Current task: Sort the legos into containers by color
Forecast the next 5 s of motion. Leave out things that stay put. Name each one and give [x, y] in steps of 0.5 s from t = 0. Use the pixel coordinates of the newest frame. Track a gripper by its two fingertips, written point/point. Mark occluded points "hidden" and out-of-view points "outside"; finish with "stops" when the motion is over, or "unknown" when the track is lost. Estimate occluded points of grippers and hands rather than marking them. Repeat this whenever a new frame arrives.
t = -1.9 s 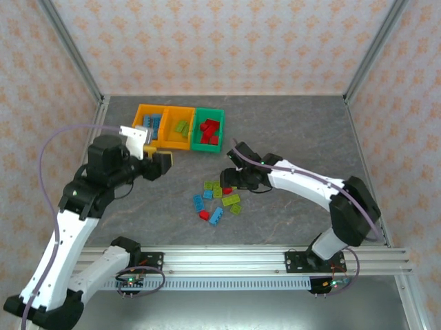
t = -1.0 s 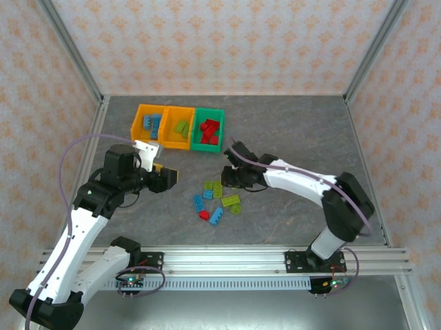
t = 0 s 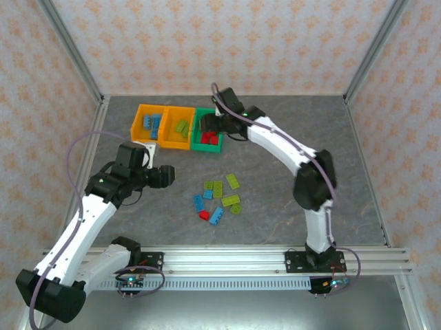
long blue lego brick: [198, 203] [198, 203] [196, 205] [173, 155] [155, 118] [153, 116] stops
long green lego brick: [233, 181] [233, 181] [233, 181] [233, 181] [233, 181] [233, 181] [233, 181] hidden [208, 134] [178, 130] [176, 133]
robot's left gripper: [152, 171]/[171, 172] [184, 198]/[201, 194] [189, 205]/[199, 203] [176, 177]/[182, 174] [140, 118]/[146, 114] [141, 123]/[153, 117] [149, 157]/[169, 159] [151, 162]/[175, 168] [142, 162]/[168, 167] [138, 164]/[165, 168] [138, 165]/[165, 169]
robot's right gripper: [204, 125]/[218, 124] [227, 163]/[242, 163] [228, 164]/[245, 164] [224, 174]/[240, 173] [228, 176]/[244, 175] [236, 176]/[253, 177] [230, 183]/[245, 182] [230, 183]/[238, 181] [205, 142]/[213, 142] [175, 118]/[187, 118] [199, 135]/[213, 134]

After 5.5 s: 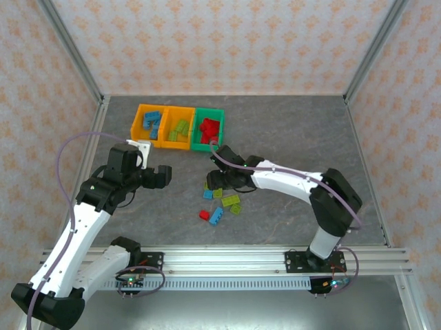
long green lego brick: [218, 189] hidden [198, 133] [192, 129] [180, 122] [174, 118] stops
robot's left gripper: [140, 166]/[167, 170] [140, 167]/[166, 171] [140, 167]/[166, 171] [136, 167]/[164, 170] [137, 167]/[164, 170] [164, 174]/[188, 173] [197, 195]/[217, 196] [204, 193]/[210, 194] [174, 145]/[181, 144] [143, 118]/[152, 115] [141, 118]/[155, 114]
robot's right gripper: [212, 182]/[227, 181] [214, 190]/[225, 188] [215, 169]/[220, 168] [182, 111]/[186, 111] [173, 116]/[185, 115] [217, 137]/[234, 135] [244, 166]/[263, 168] [243, 168]/[262, 169] [239, 170]/[258, 171] [241, 168]/[259, 170] [235, 173]/[253, 175]

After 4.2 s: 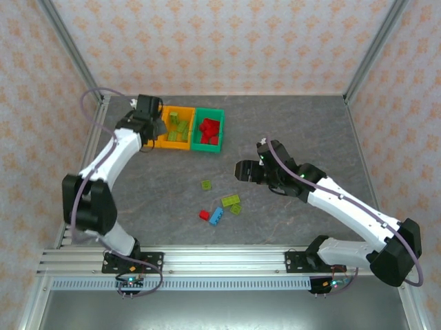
small green lego brick: [206, 185] [206, 185] [206, 185] hidden hidden hidden [179, 132] stops
robot's left gripper: [150, 128]/[157, 126] [141, 120]/[153, 116] [149, 129]/[165, 126] [147, 170]/[170, 169] [145, 169]/[169, 171] [139, 169]/[164, 171] [139, 169]/[164, 172] [151, 173]/[174, 177] [182, 204]/[204, 206] [194, 209]/[209, 212] [207, 205]/[223, 208]
robot's right gripper: [239, 169]/[257, 171] [243, 169]/[261, 172] [219, 175]/[238, 176] [199, 185]/[213, 183] [203, 168]/[209, 167] [181, 116]/[187, 116] [168, 118]/[183, 115] [212, 141]/[230, 139] [240, 188]/[258, 190] [236, 183]/[255, 185] [236, 184]/[254, 186]

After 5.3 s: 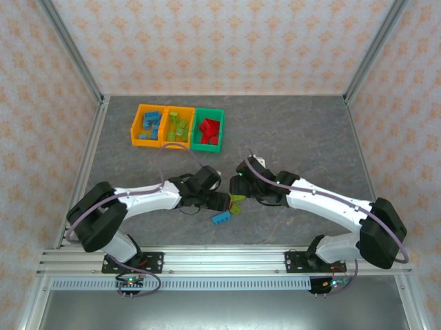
red lego brick: [227, 206] [227, 206] [227, 206] hidden hidden hidden hidden [215, 122] stops
robot's left gripper: [211, 200]/[227, 203] [179, 180]/[199, 184] [167, 187]/[188, 190] [167, 188]/[188, 191] [167, 188]/[188, 191] [161, 186]/[183, 189] [164, 192]/[188, 194] [213, 206]/[228, 219] [221, 217]/[224, 221] [184, 162]/[187, 163] [145, 121]/[149, 120]
robot's right gripper: [235, 185]/[254, 186] [224, 200]/[239, 198] [218, 202]/[232, 198] [224, 208]/[237, 203] [223, 204]/[232, 200] [211, 141]/[220, 140] [202, 119]/[218, 118] [249, 144]/[269, 145] [264, 151]/[286, 153] [255, 155]/[276, 157] [251, 158]/[272, 161]

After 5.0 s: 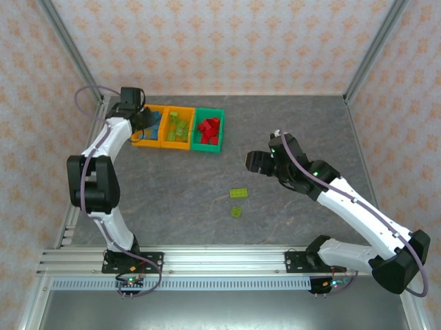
long green lego brick: [238, 193] [238, 193] [238, 193] hidden hidden [178, 126] stops
robot's left gripper: [145, 121]/[149, 119] [144, 123]/[159, 117] [176, 160]/[198, 169] [166, 171]/[189, 182] [146, 165]/[172, 172] [148, 165]/[174, 171] [154, 167]/[179, 174] [170, 171]/[190, 180] [172, 173]/[192, 183] [158, 168]/[181, 177] [134, 161]/[163, 165]
robot's right gripper: [251, 158]/[272, 161] [249, 171]/[269, 175] [226, 191]/[250, 190] [230, 186]/[244, 185] [195, 114]/[208, 115] [171, 114]/[188, 113] [203, 130]/[224, 128] [239, 195]/[261, 200] [230, 208]/[245, 211] [222, 188]/[228, 189] [182, 132]/[188, 132]

